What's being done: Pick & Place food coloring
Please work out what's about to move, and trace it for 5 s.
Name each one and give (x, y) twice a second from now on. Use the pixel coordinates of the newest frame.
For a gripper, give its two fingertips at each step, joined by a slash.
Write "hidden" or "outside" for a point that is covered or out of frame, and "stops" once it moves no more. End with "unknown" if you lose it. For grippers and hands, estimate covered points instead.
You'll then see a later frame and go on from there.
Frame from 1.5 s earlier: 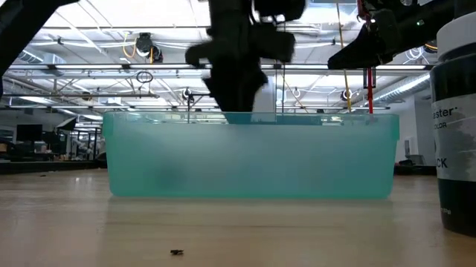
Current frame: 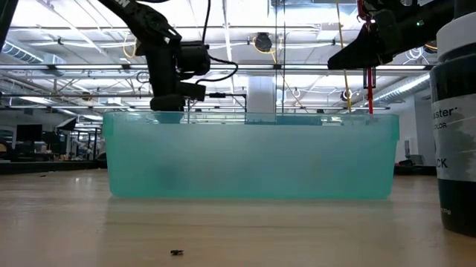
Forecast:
robot's left gripper: (178, 144)/(177, 145) (174, 160)/(173, 161) (172, 159)/(171, 161) (175, 159)/(174, 161) (174, 160)/(173, 161) (174, 160)/(173, 161) (171, 157)/(171, 158) (195, 97)/(194, 96) (243, 108)/(240, 107) (245, 131)/(243, 131) (237, 152)/(235, 151)

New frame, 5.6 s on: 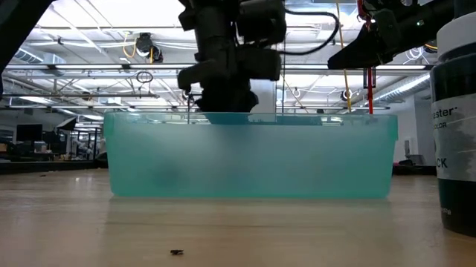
robot's left gripper: (243, 148)/(235, 148) (205, 124)/(200, 122) (181, 155)/(180, 155) (182, 158)/(181, 158) (173, 158)/(171, 159) (176, 158)/(174, 158) (180, 160)/(179, 160) (173, 166)/(170, 166) (176, 167)/(174, 168) (174, 165)/(173, 166) (191, 97)/(191, 97)

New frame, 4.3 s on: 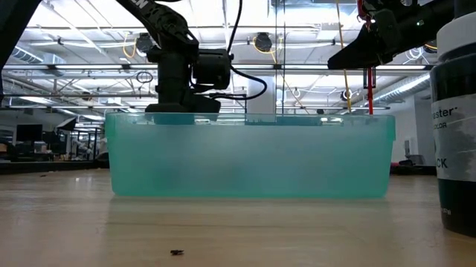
robot's left gripper: (176, 167)/(174, 168) (181, 125)/(181, 125) (204, 83)/(203, 83) (209, 69)/(209, 69) (188, 75)/(187, 75) (164, 64)/(164, 64) (155, 77)/(155, 77) (155, 93)/(155, 91) stops
robot's right gripper: (326, 59)/(328, 62) (326, 59)/(328, 62) (326, 59)/(328, 62) (321, 35)/(323, 39) (319, 10)/(321, 19) outside/(321, 3) outside/(320, 0) (356, 89)/(356, 90) (462, 149)/(462, 149) outside outside

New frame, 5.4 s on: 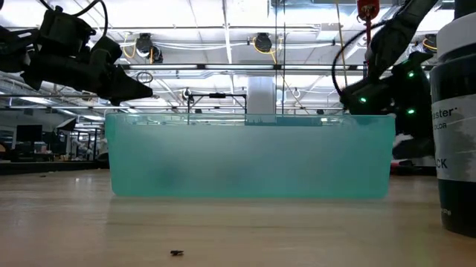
small orange food coloring bottle: hidden hidden hidden hidden hidden hidden hidden hidden hidden (278, 87) (261, 82)
robot's left gripper: (155, 93)/(155, 91) (155, 93)/(155, 91) (155, 93)/(155, 91) (155, 93)/(155, 91) (155, 93)/(155, 91) (155, 93)/(155, 91) (155, 93)/(155, 91) (156, 92)/(155, 91) (158, 78)/(158, 76) (161, 69)/(160, 68) (191, 60)/(191, 58)
robot's right gripper: (450, 173)/(450, 173) (422, 155)/(422, 155) (442, 165)/(452, 158) (453, 179)/(467, 171) (454, 182)/(467, 175) (450, 183)/(458, 177) (453, 182)/(454, 181) (396, 150)/(397, 150) (319, 102)/(319, 103) (268, 86)/(269, 87) (252, 86)/(252, 87)

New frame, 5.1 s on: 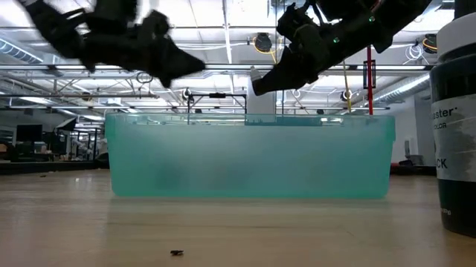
small orange food coloring bottle: (257, 82) (259, 85) (261, 85) (261, 86) (253, 93) hidden hidden hidden hidden hidden hidden
robot's left gripper: (207, 68)/(207, 65) (245, 73)/(239, 67) (265, 81)/(262, 76) (266, 81)/(263, 77) (258, 82)/(256, 81) (280, 113)/(277, 113) (292, 145)/(290, 146) (291, 147)/(286, 148) (240, 93)/(237, 92) (207, 138)/(206, 138) (205, 142)/(204, 143)
robot's right gripper: (252, 86)/(252, 86) (255, 91)/(255, 92) (255, 90)/(255, 90) (255, 90)/(255, 90) (260, 76)/(261, 79) (275, 28)/(275, 37) (279, 38)/(278, 46) (278, 36)/(277, 44) (279, 37)/(278, 45) (283, 45)/(282, 53) (282, 44)/(281, 51)

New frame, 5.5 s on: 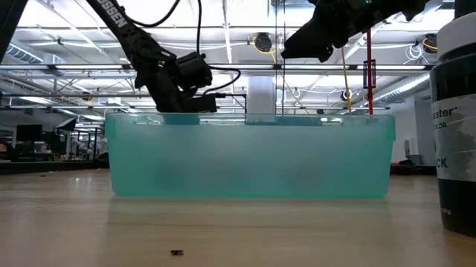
robot's left gripper: (206, 162)/(205, 163) (207, 165)/(206, 167) (206, 166)/(205, 167) (223, 132)/(222, 133) (256, 85)/(254, 85) (272, 144)/(270, 144) (274, 163)/(272, 163) (282, 146)/(278, 146) (225, 103)/(223, 103) (194, 133)/(198, 133) (195, 161)/(199, 162)

